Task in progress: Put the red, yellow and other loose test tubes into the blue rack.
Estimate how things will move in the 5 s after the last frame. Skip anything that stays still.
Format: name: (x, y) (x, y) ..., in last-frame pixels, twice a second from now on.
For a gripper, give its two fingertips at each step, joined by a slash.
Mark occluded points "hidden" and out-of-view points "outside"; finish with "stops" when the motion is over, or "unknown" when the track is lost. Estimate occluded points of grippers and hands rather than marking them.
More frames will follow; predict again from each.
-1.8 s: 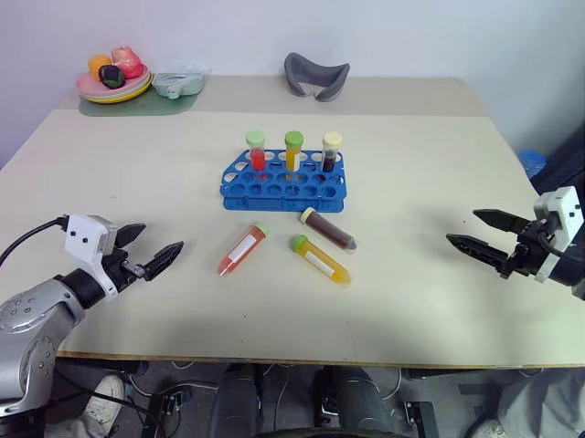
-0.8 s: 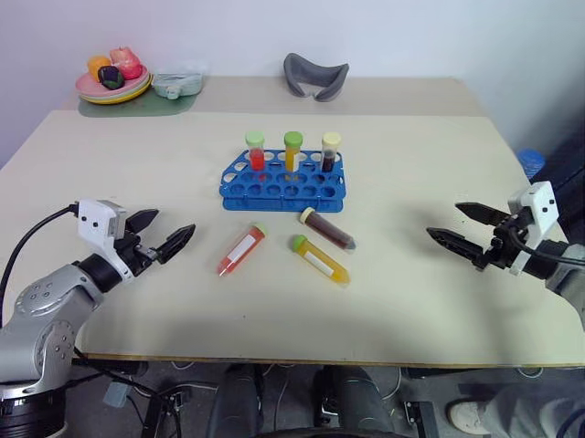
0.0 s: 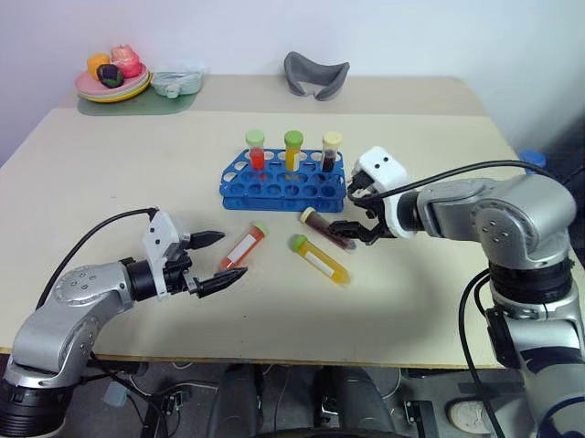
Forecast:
dark brown test tube with cream cap: (328, 229) (324, 228) (322, 228) (323, 227) (320, 219) (305, 161) (303, 132) (315, 149) (318, 162) (319, 162) (324, 164)
left gripper: (226, 235)/(249, 268) (239, 249)/(258, 287) (248, 256)/(264, 298) (248, 255)/(265, 296) (248, 254)/(266, 294) (249, 247)/(269, 286) (243, 230)/(267, 264) (234, 218)/(262, 251) stops
right gripper: (348, 193)/(328, 228) (341, 205)/(318, 236) (338, 217)/(314, 244) (340, 224)/(321, 244) (336, 219)/(325, 231) (320, 168)/(304, 180) (315, 143)/(295, 153) (324, 158)/(305, 164) (327, 168)/(308, 173) (328, 169)/(309, 175) (331, 172)/(311, 177)

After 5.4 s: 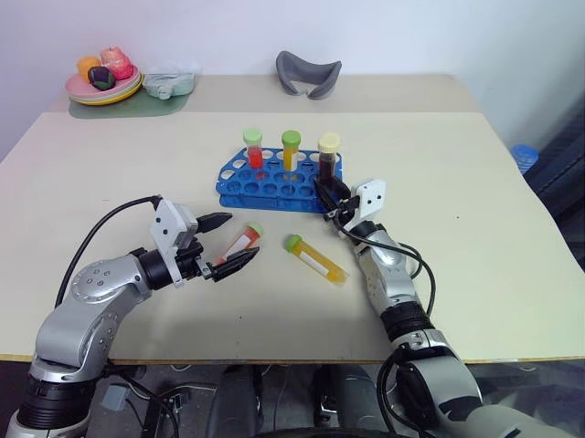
dark brown test tube with cream cap: (327, 166) (328, 181) stops
yellow test tube with green cap: (316, 259) (316, 259) (316, 259) (316, 259) (316, 259) (316, 259) (317, 258) (316, 250) (300, 205) (290, 176) (284, 152)
left gripper: (233, 214)/(261, 247) (230, 215)/(258, 247) (216, 215)/(243, 246) (221, 234)/(244, 269) (235, 257)/(252, 299) (248, 278)/(260, 324) (250, 275)/(262, 322) (250, 271)/(263, 317) (240, 258)/(258, 299) (229, 242)/(252, 277) (219, 228)/(247, 259)
right gripper: (334, 175)/(314, 178) (348, 165)/(306, 181) (362, 152)/(322, 175) (357, 187)/(328, 217) (342, 221)/(318, 254) (331, 249)/(311, 284) (333, 255)/(318, 276) (333, 253)/(322, 265) (316, 211)/(303, 221) (304, 182)/(287, 191) (295, 159)/(275, 165)

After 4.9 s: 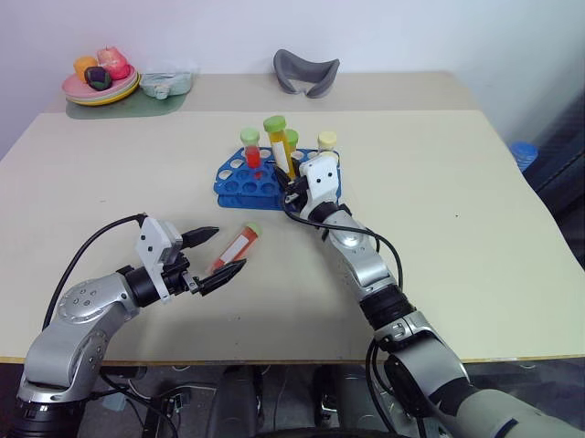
yellow test tube with green cap: (282, 153) (282, 155) (278, 158) (276, 159) (278, 158) (284, 157) (277, 156) (272, 162) (320, 221) (345, 260) (345, 260)
left gripper: (220, 229)/(247, 259) (218, 225)/(246, 256) (217, 222)/(245, 252) (215, 219)/(244, 249) (213, 216)/(243, 244) (212, 214)/(243, 242) (211, 214)/(242, 241) (203, 216)/(234, 241) (195, 222)/(225, 248) (225, 225)/(252, 254) (232, 225)/(258, 255)
right gripper: (294, 160)/(274, 166) (292, 161)/(273, 168) (289, 163)/(270, 171) (287, 164)/(267, 173) (289, 163)/(270, 170) (293, 163)/(274, 168) (286, 160)/(266, 168) (283, 163)/(264, 176) (333, 218)/(322, 237) (362, 252)/(354, 269) (362, 249)/(357, 270)

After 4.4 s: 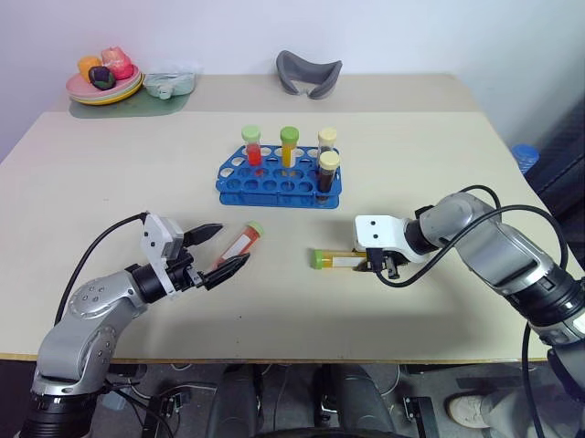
yellow test tube with green cap: (345, 260) (345, 260) (345, 260) (345, 260) (343, 258) (327, 258) (292, 172) (275, 142) (278, 156) (282, 158) (290, 160)
left gripper: (224, 225)/(250, 254) (231, 225)/(257, 254) (237, 225)/(264, 255) (241, 226)/(268, 255) (242, 226)/(268, 255) (231, 226)/(258, 255) (215, 220)/(244, 246) (205, 213)/(236, 238) stops
right gripper: (362, 253)/(354, 268) (362, 249)/(356, 270) (362, 246)/(359, 271) (361, 245)/(359, 270) (355, 248)/(355, 265) (344, 253)/(339, 269) (306, 179)/(287, 189) (286, 151)/(264, 159) (289, 161)/(270, 167) (292, 163)/(273, 170) (301, 166)/(281, 169)

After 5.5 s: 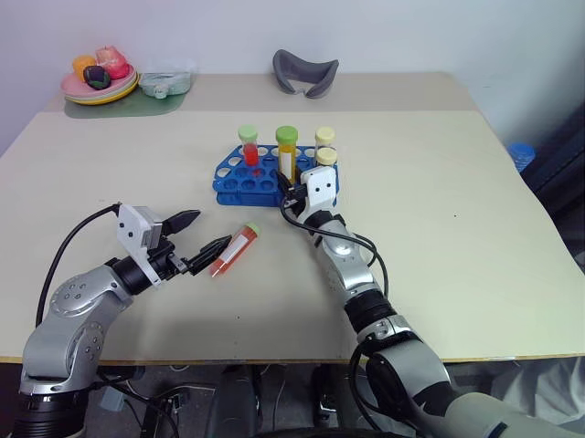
yellow test tube with green cap: (287, 161) (284, 166) (284, 174) (285, 175) (288, 175) (287, 174) (288, 174) stops
red test tube with light green cap: (234, 249) (234, 249) (236, 249) (236, 249) (237, 248) (237, 247) (238, 247) (238, 247) (213, 245) (202, 242) (200, 242)
left gripper: (201, 211)/(232, 235) (201, 211)/(232, 235) (201, 211)/(232, 235) (197, 209)/(229, 233) (201, 213)/(232, 236) (218, 222)/(243, 252) (221, 245)/(248, 267) (224, 250)/(238, 261) (201, 249)/(215, 260) (191, 246)/(209, 260) (184, 246)/(211, 265)
right gripper: (297, 167)/(277, 171) (294, 171)/(274, 175) (298, 167)/(259, 182) (293, 120)/(252, 145) (299, 128)/(265, 171) (321, 184)/(302, 232) (316, 215)/(305, 266) (316, 220)/(306, 272) stops

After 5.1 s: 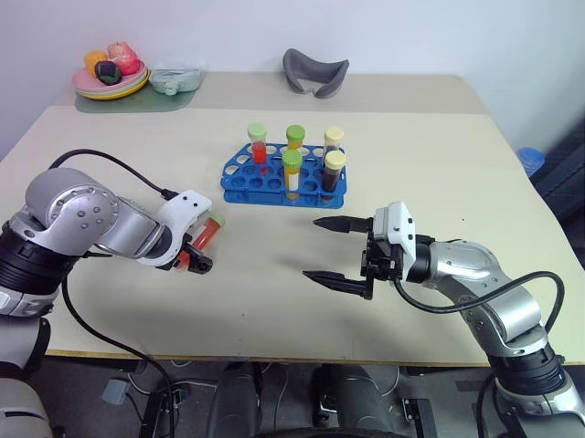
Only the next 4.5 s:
red test tube with light green cap: (199, 242) (193, 223) (172, 143) (229, 126) (257, 150) (262, 154) (261, 158) (258, 166) (255, 172) (255, 172)
left gripper: (183, 245)/(211, 266) (180, 233)/(194, 242) (161, 158)/(181, 164) (217, 138)/(240, 142) (245, 160)/(266, 163) (251, 164)/(272, 169) (251, 168)/(271, 173) (244, 166)/(272, 176) (227, 164)/(268, 179) (179, 196)/(220, 213)
right gripper: (313, 222)/(302, 272) (311, 224)/(300, 274) (311, 222)/(300, 272) (313, 216)/(298, 262) (316, 213)/(301, 257) (318, 212)/(301, 255) (318, 212)/(302, 255) (318, 212)/(302, 255) (321, 211)/(303, 254) (388, 220)/(366, 256)

